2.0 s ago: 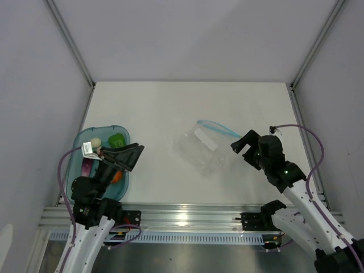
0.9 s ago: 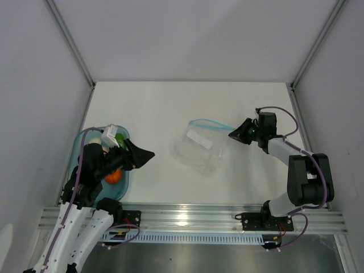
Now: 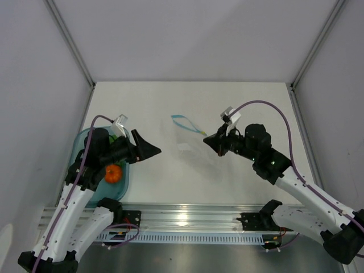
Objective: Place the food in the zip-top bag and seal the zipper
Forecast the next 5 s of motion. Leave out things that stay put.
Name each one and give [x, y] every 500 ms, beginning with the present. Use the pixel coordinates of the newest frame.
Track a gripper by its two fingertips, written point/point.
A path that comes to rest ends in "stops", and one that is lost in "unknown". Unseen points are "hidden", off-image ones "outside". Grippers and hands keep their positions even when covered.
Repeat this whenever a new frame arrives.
clear zip-top bag with blue zipper: [195, 146] [184, 155] [182, 160] [182, 163] [183, 164] [183, 165] [183, 167] [186, 168] stops
robot's left gripper: [151, 153]/[160, 150] [151, 160]/[160, 154] [153, 175]/[160, 167] [156, 173]/[161, 164] [157, 171]/[163, 161] [157, 170]/[161, 162] [159, 169]/[163, 161] [163, 165]/[163, 165] [161, 159]/[161, 159] [162, 165]/[162, 165] [165, 165]/[165, 165]
robot's right gripper: [204, 139]/[204, 139] [189, 165]/[189, 165] [190, 165]/[190, 165] [189, 171]/[189, 171] [187, 176]/[187, 176] [186, 177]/[186, 177] [185, 179]/[185, 179] [179, 182]/[179, 182] [180, 185]/[196, 176] [164, 168]/[181, 160] [162, 164]/[177, 158]

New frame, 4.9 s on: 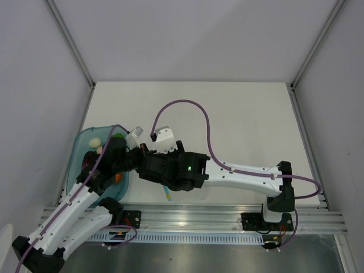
clear zip-top bag with blue zipper: [184, 170] [185, 169] [189, 168] [192, 167] [200, 168] [202, 165] [203, 163] [205, 162] [206, 161] stops
robot's left gripper: [165, 165]/[165, 165] [165, 164]/[165, 164] [166, 165]/[166, 165] [168, 170]/[168, 170] [174, 169]/[174, 169] [172, 168]/[177, 168] [150, 157]/[166, 155] [110, 159]/[126, 146] [109, 176]/[122, 159] [108, 182]/[118, 165] [110, 183]/[119, 166]
robot's right gripper: [161, 164]/[177, 159] [167, 165]/[180, 161] [178, 163]/[178, 163] [199, 153]/[199, 153] [212, 155]/[212, 155] [208, 153]/[208, 153] [203, 156]/[203, 156] [202, 159]/[202, 159] [205, 154]/[205, 154] stops

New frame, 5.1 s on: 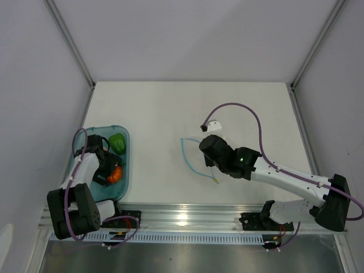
clear zip-top bag with blue zipper: [208, 160] [208, 160] [202, 154] [200, 155] [197, 156] [196, 156] [196, 156] [197, 150] [196, 149] stops
small orange pumpkin: [113, 174] [113, 171] [131, 145] [170, 144] [182, 148] [183, 153] [191, 163] [200, 158] [201, 169] [203, 170] [205, 168]
robot's left gripper: [111, 183]/[120, 167] [110, 179]/[118, 163] [116, 148]/[125, 136] [170, 147]/[177, 145] [183, 150]/[191, 149] [180, 155]/[190, 153] [179, 152]/[191, 151] [163, 138]/[176, 138] [114, 146]/[130, 134] [113, 149]/[127, 135] [113, 152]/[125, 138]
robot's right gripper: [207, 154]/[207, 154] [207, 154]/[207, 154] [206, 147]/[206, 147] [200, 149]/[200, 149] [196, 151]/[196, 151] [196, 150]/[196, 150] [195, 149]/[195, 149] [198, 142]/[198, 142] [204, 141]/[204, 141] [206, 142]/[206, 142] [208, 141]/[208, 141]

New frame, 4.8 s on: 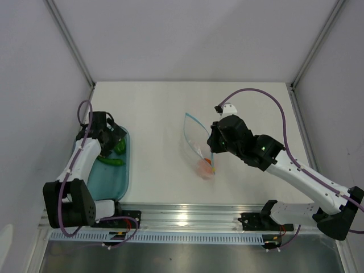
small orange pumpkin: [205, 168] [206, 168] [206, 168] [207, 169] [208, 168] [208, 167] [207, 167] [209, 167] [210, 166] [214, 166] [216, 167]
green bell pepper: [118, 144] [119, 145] [119, 145] [118, 144] [125, 137] [158, 123] [181, 123] [181, 134] [183, 142] [194, 154] [198, 158]
robot's left gripper: [111, 151]/[124, 137] [113, 152]/[125, 138] [113, 151]/[124, 139] [114, 150]/[123, 140] [110, 141]/[119, 130] [155, 124]/[161, 120] [180, 126]/[184, 123] [178, 138]/[185, 133] [176, 147]/[186, 143] [172, 145]/[188, 142] [144, 131]/[161, 125]
robot's right gripper: [208, 141]/[208, 141] [208, 141]/[208, 141] [208, 141]/[208, 141] [208, 141]/[208, 141] [205, 142]/[205, 142] [198, 144]/[198, 144] [196, 145]/[196, 145] [196, 144]/[196, 144] [197, 143]/[197, 143] stops

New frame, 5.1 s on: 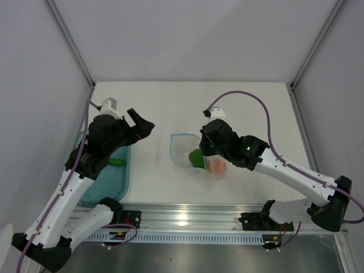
long green chili pepper: [110, 160] [110, 160] [110, 160] [110, 160] [110, 161] [110, 162] [105, 146] [126, 131] [168, 130] [179, 152] [180, 153]
robot's left gripper: [136, 132]/[152, 124] [107, 151]/[121, 135] [113, 176]/[120, 159] [115, 174]/[119, 158] [117, 174]/[120, 162] [118, 168]/[119, 164] [116, 159]/[117, 154] [131, 136]/[133, 132] [171, 148]/[172, 147] [179, 172]/[180, 170] [181, 168]/[183, 164]

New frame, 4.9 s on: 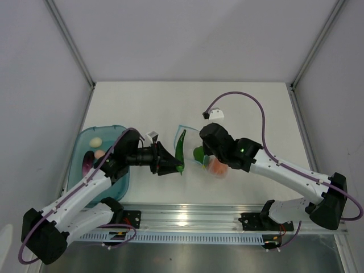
clear zip-top bag with blue zipper: [201, 151] [199, 154] [197, 156] [197, 158] [198, 158] [198, 158] [198, 159] [198, 159] [196, 160] stops
green bell pepper: [202, 155] [201, 158] [201, 159] hidden hidden hidden [200, 160] stops
long green chili pepper: [180, 152] [176, 155] [177, 162] [189, 162] [192, 163] [195, 163] stops
robot's left gripper: [181, 169]/[182, 165] [179, 170]/[181, 165] [180, 176]/[182, 171] [185, 171]/[190, 157] [182, 164]/[189, 146] [165, 157]/[170, 143] [126, 154]/[137, 139] [99, 163]/[107, 145] [84, 173]/[94, 155] [79, 174]/[91, 158] [78, 169]/[92, 155]
robot's right gripper: [206, 142]/[206, 142] [203, 146]/[203, 146] [202, 145]/[202, 145] [201, 148]/[201, 148] [201, 148]/[201, 148] [202, 148]/[202, 148] [202, 149]/[202, 149] [201, 150]/[201, 150] [200, 152]/[200, 152] [197, 154]/[197, 154] [195, 152]/[195, 152]

